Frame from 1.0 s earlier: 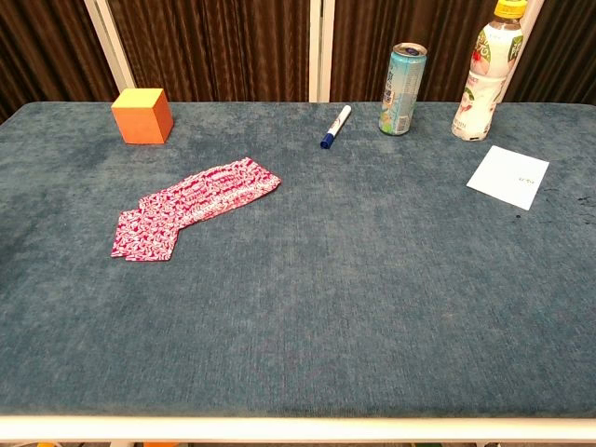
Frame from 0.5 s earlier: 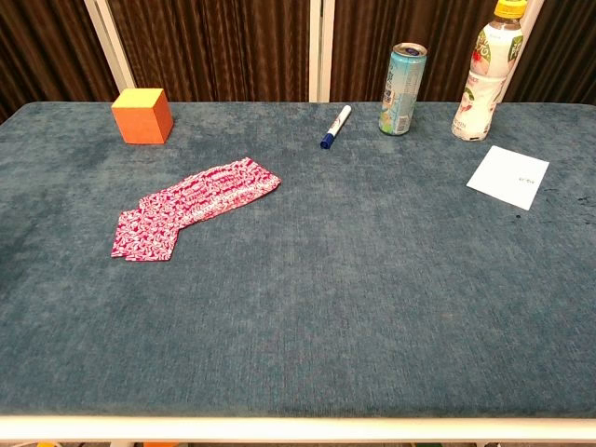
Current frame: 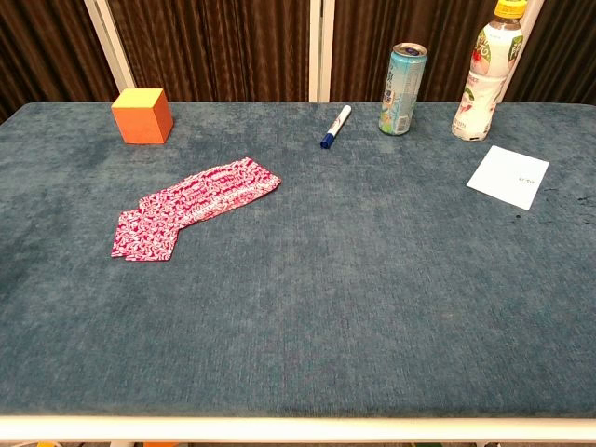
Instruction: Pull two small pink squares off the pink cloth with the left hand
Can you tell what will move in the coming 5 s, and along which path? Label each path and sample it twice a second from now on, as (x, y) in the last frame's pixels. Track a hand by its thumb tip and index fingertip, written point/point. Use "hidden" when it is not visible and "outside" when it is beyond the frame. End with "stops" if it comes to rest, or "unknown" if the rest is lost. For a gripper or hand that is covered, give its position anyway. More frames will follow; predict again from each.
pink patterned card: (136, 233) (136, 233) (136, 233) (135, 232) (118, 216) (86, 194) (79, 190) stops
pink patterned card: (153, 235) (153, 235) (153, 235) (153, 235) (153, 234) (153, 234) (153, 234) (152, 233) (176, 254) (195, 292) (201, 307)
left robot hand: outside (14, 257)/(79, 206) (96, 266)/(146, 228) (93, 267)/(140, 235) (77, 255)/(121, 225) (45, 216)/(81, 190) (71, 229)/(111, 201) (99, 251)/(142, 224) (120, 286)/(169, 256) (139, 342)/(199, 308) (139, 356)/(203, 320)

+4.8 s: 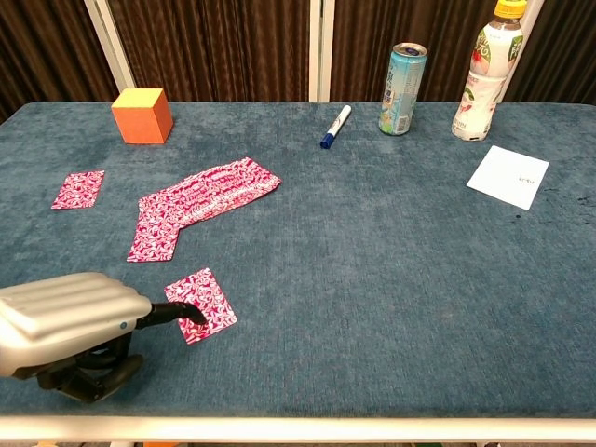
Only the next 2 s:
pink patterned card: (200, 305) (203, 310) (212, 322) (215, 326) (217, 330)
left robot hand: (142, 359)/(206, 323) (136, 351)/(199, 315) (138, 354)/(199, 318) (77, 237)/(111, 211) (29, 143)/(41, 125)

